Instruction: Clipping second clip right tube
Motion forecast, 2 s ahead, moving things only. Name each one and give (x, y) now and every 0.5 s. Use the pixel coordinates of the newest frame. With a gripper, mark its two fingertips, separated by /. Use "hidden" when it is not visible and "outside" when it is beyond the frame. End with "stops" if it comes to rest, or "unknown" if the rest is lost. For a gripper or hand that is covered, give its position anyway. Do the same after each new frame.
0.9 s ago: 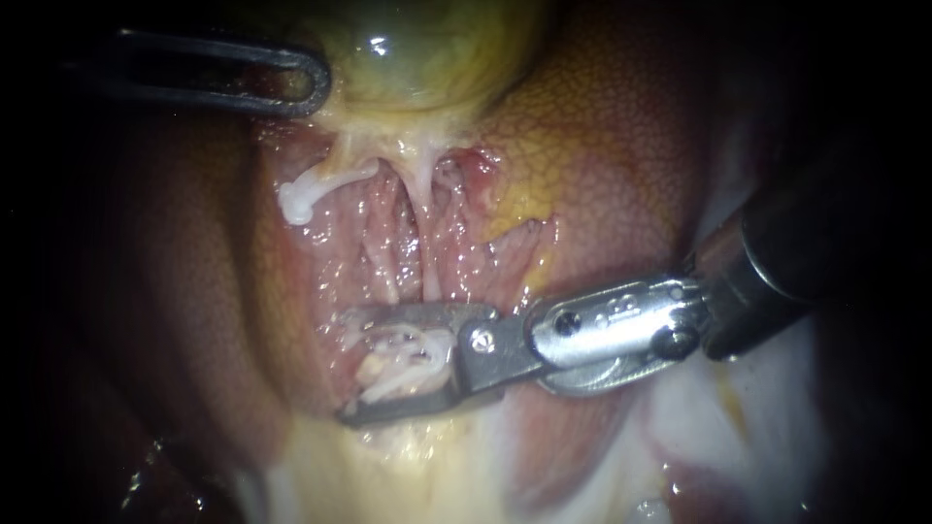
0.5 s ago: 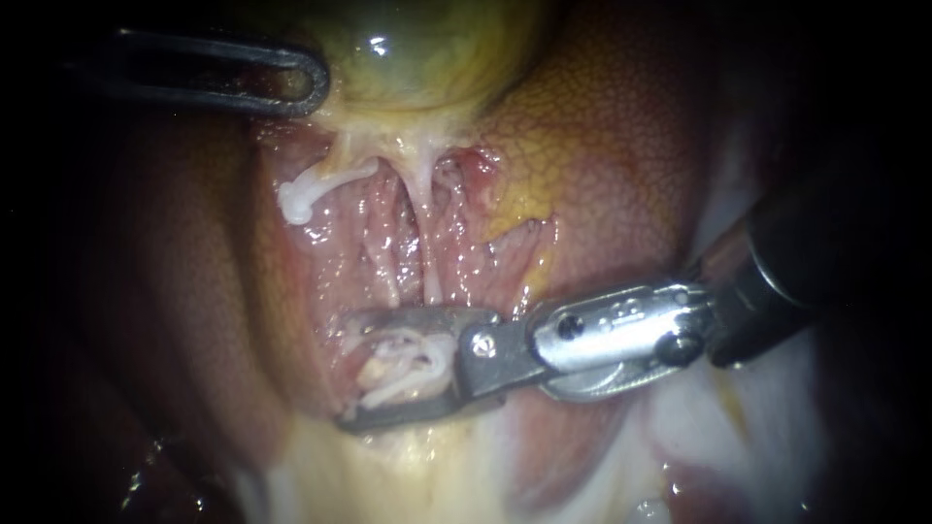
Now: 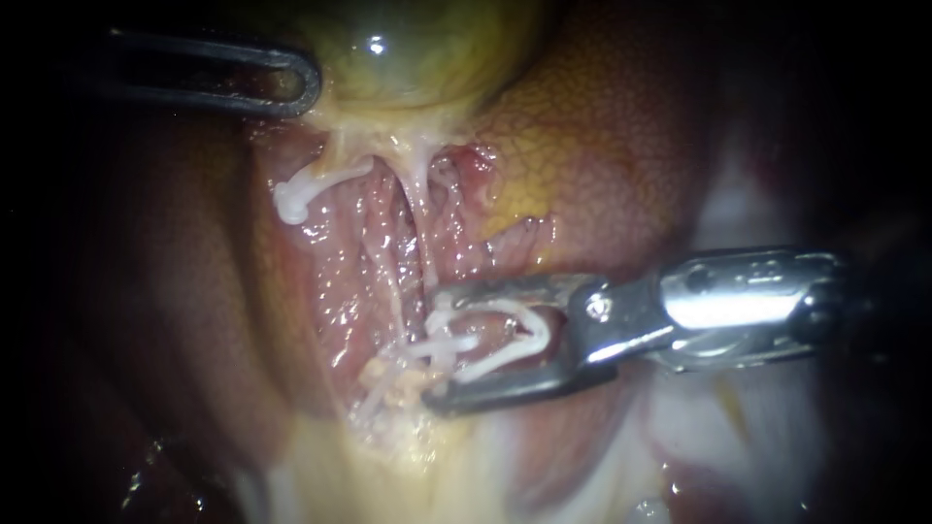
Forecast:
white surgical clip: (491, 336) (510, 288) (465, 295) (447, 312) (433, 326)
right gripper: (434, 300)/(428, 402) (460, 258)/(449, 341) (403, 271)/(412, 345) (384, 301)/(393, 358) (368, 325)/(379, 368)

